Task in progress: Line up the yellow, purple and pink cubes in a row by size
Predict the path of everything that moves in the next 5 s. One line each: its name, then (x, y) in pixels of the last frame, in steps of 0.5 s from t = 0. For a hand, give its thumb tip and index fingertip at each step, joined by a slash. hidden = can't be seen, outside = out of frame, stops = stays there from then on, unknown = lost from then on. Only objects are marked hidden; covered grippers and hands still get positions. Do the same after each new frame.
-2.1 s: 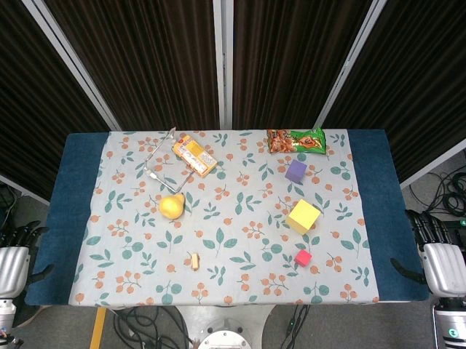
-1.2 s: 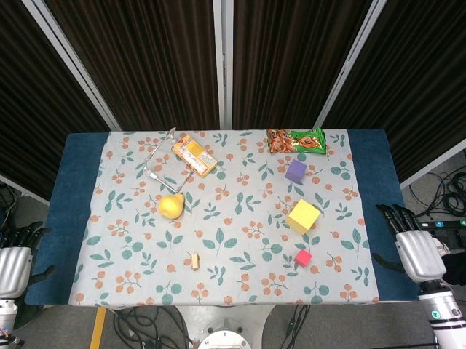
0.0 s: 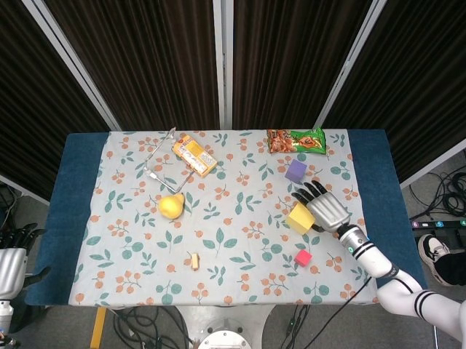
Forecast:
yellow cube: (302, 217) (286, 211) (268, 209) (249, 209) (248, 209) (248, 209) (248, 213) (249, 218) stops
right robot hand: (311, 225)/(292, 194) (297, 219)/(284, 193) (277, 217)/(266, 191) (258, 221)/(247, 185) (275, 209)/(266, 166) (264, 200)/(256, 158) (261, 210)/(251, 169) (269, 217)/(257, 176) (289, 203)/(279, 163) (301, 183)/(298, 147) (294, 181)/(295, 150)

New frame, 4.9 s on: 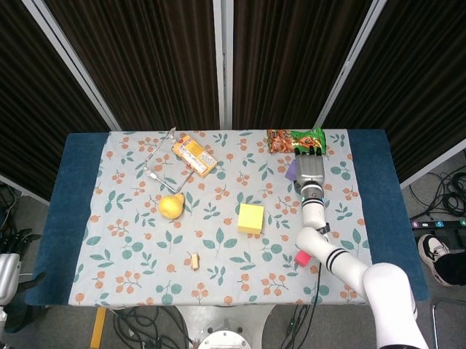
purple cube: (296, 171) (295, 171) (296, 174) (292, 206) (272, 219) (271, 222) (271, 222) (269, 221) (266, 220) stops
right robot hand: (295, 182)/(296, 150) (290, 176)/(291, 152) (293, 179)/(290, 156) (292, 213)/(283, 191) (274, 226)/(263, 203) (272, 231)/(258, 200) (290, 224)/(279, 185) (279, 221)/(268, 181) (280, 221)/(269, 181) (303, 250)/(286, 218) (314, 266)/(295, 243)

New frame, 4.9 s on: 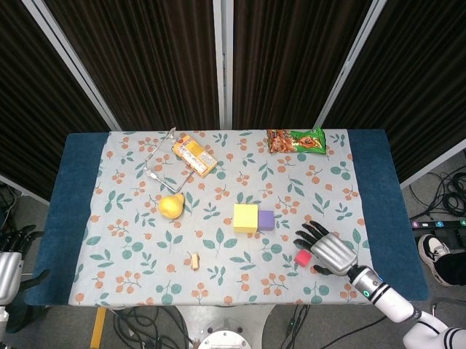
pink cube: (303, 257) (304, 257) (305, 226) (288, 222) (281, 221) (280, 222) (280, 222) (278, 220) (277, 220) (274, 219) (272, 219)
left robot hand: (49, 270)/(44, 233) (47, 271)/(42, 235) (47, 273)/(42, 236) (47, 274)/(42, 237) (46, 274)/(42, 237) (45, 275)/(42, 237) (45, 275)/(41, 238) stops
right robot hand: (315, 267)/(294, 242) (309, 263)/(297, 246) (309, 233)/(304, 217) (291, 229)/(287, 213) (284, 228)/(279, 207) (292, 224)/(287, 197) (292, 225)/(288, 192) (285, 226)/(279, 193) (287, 225)/(281, 192) (282, 222)/(276, 188) (278, 220)/(272, 186)

